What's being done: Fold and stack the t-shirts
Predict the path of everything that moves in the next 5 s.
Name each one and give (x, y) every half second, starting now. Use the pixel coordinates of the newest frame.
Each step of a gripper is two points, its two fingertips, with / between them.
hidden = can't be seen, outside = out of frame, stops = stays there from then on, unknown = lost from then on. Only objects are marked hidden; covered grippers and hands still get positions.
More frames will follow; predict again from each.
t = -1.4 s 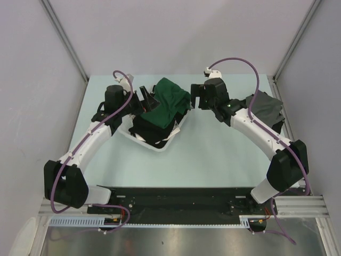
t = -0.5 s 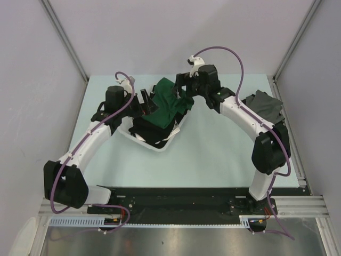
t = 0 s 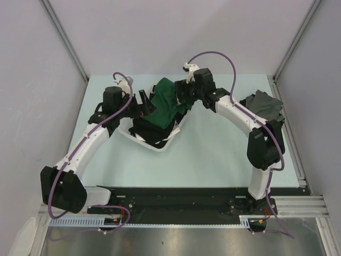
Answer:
green t-shirt: (167, 102) (167, 102) (168, 102) (168, 102) (168, 102) (168, 102) (168, 102) (170, 99) (194, 85) (234, 77) (247, 115)
robot's left gripper: (141, 109)/(155, 107) (141, 109)/(156, 107) (142, 110)/(156, 107) (143, 110)/(157, 108) (144, 109)/(158, 106) (144, 109)/(158, 106) (144, 112)/(157, 109) (145, 113)/(159, 110) (151, 106)/(164, 103) (153, 108)/(166, 105) (156, 108)/(168, 105)
robot's right gripper: (173, 99)/(187, 95) (183, 105)/(198, 101) (186, 107)/(200, 104) (196, 105)/(211, 103) (193, 107)/(207, 106) (184, 110)/(195, 109) (186, 110)/(186, 110) (188, 83)/(188, 83) (222, 48)/(222, 48) (270, 28)/(270, 28) (230, 71)/(230, 71)

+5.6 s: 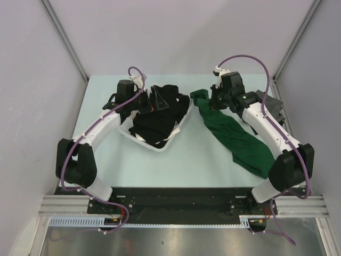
white laundry basket with black clothes: (156, 117) (156, 117) (156, 117) (156, 117) (156, 117) (144, 111) (118, 111) (106, 115) (100, 119) (98, 121) (98, 121)
robot's left gripper: (155, 108)/(167, 106) (155, 110)/(168, 108) (183, 128)/(197, 133) (177, 122)/(187, 126) (181, 124)/(181, 124) (170, 116)/(170, 116) (143, 110)/(143, 110) (130, 112)/(130, 112) (124, 124)/(130, 123) (120, 125)/(130, 123) (124, 113)/(134, 112)
robot's right gripper: (211, 105)/(211, 105) (206, 113)/(213, 112) (208, 111)/(215, 110) stops

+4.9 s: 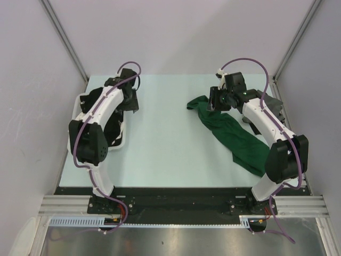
white laundry basket with black clothes: (98, 121) (98, 121) (97, 121) (94, 122) (90, 122) (86, 122) stops
robot's left gripper: (122, 114)/(133, 112) (135, 117)/(135, 117) (130, 129)/(130, 129) (123, 134)/(123, 134) (118, 134)/(118, 134) (117, 134)/(117, 134) (118, 133)/(118, 133) (146, 118)/(153, 117) (192, 105)/(199, 105) (203, 109)/(208, 109) (201, 114)/(207, 113)
robot's right gripper: (207, 109)/(214, 109) (207, 109)/(214, 109) (207, 109)/(214, 109) (206, 110)/(213, 109) (206, 110)/(213, 110) (206, 110)/(213, 110) (207, 110)/(214, 110) (220, 101)/(229, 101) (230, 100)/(240, 100) (234, 101)/(244, 102) (233, 102)/(243, 102)

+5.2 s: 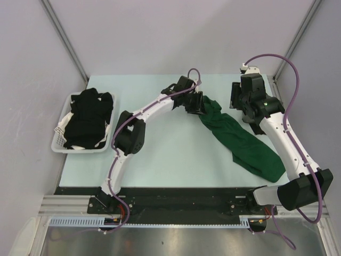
robot's left gripper: (202, 114)/(206, 114) (203, 113)/(203, 113) (193, 109)/(193, 109) (162, 93)/(163, 93) (188, 108)/(193, 107) (200, 111)/(205, 111) (202, 104)/(208, 104) (205, 98)/(211, 99) (208, 103)/(213, 103) (210, 102)/(210, 102) (187, 90)/(187, 90)

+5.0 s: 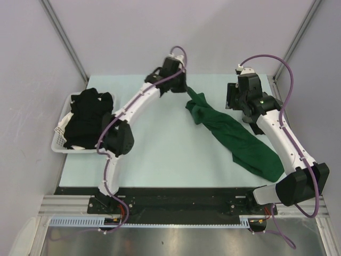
green t-shirt: (237, 137) (172, 113) (167, 114) (167, 114) (167, 114) (167, 114) (168, 114) (171, 109) (173, 104) (176, 99) (178, 94)
robot's left gripper: (187, 90)/(187, 90) (138, 69)/(138, 69) (142, 81)/(142, 81) (141, 84)/(141, 84) (141, 85)/(141, 85) (142, 86)/(142, 86) (143, 88)/(143, 88) (145, 87)/(145, 87) (139, 70)/(139, 70) (108, 69)/(108, 69) (103, 64)/(103, 64)
robot's right gripper: (228, 103)/(238, 103) (226, 103)/(236, 103) (218, 114)/(228, 114) (214, 118)/(222, 119) (212, 119)/(219, 119) (211, 119)/(217, 119) (213, 117)/(214, 117) (215, 116)/(215, 116) (242, 63)/(242, 63) (253, 68)/(253, 68) (266, 61)/(266, 61)

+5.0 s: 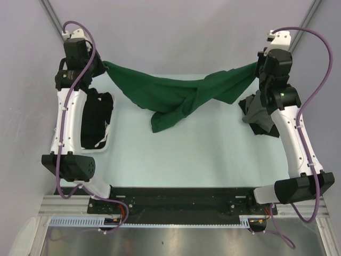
green t-shirt: (177, 94) (184, 98) (184, 125) (177, 131) (178, 127) (182, 130) stops
robot's left gripper: (103, 65)/(103, 65) (105, 70)/(105, 70) (86, 68)/(86, 68) (126, 78)/(126, 78) (125, 77)/(125, 77) (123, 78)/(129, 76) (158, 103)/(163, 103) (193, 136)/(198, 137) (199, 155)/(203, 158) (207, 170)/(211, 175) (213, 171)/(218, 177)
robot's right gripper: (265, 61)/(265, 61) (266, 68)/(266, 68) (297, 72)/(297, 72) (249, 76)/(249, 76) (246, 77)/(246, 77) (242, 80)/(250, 80) (241, 81)/(249, 81) (240, 87)/(249, 87) (252, 80)/(262, 82) (255, 78)/(266, 80) (258, 75)/(270, 77)

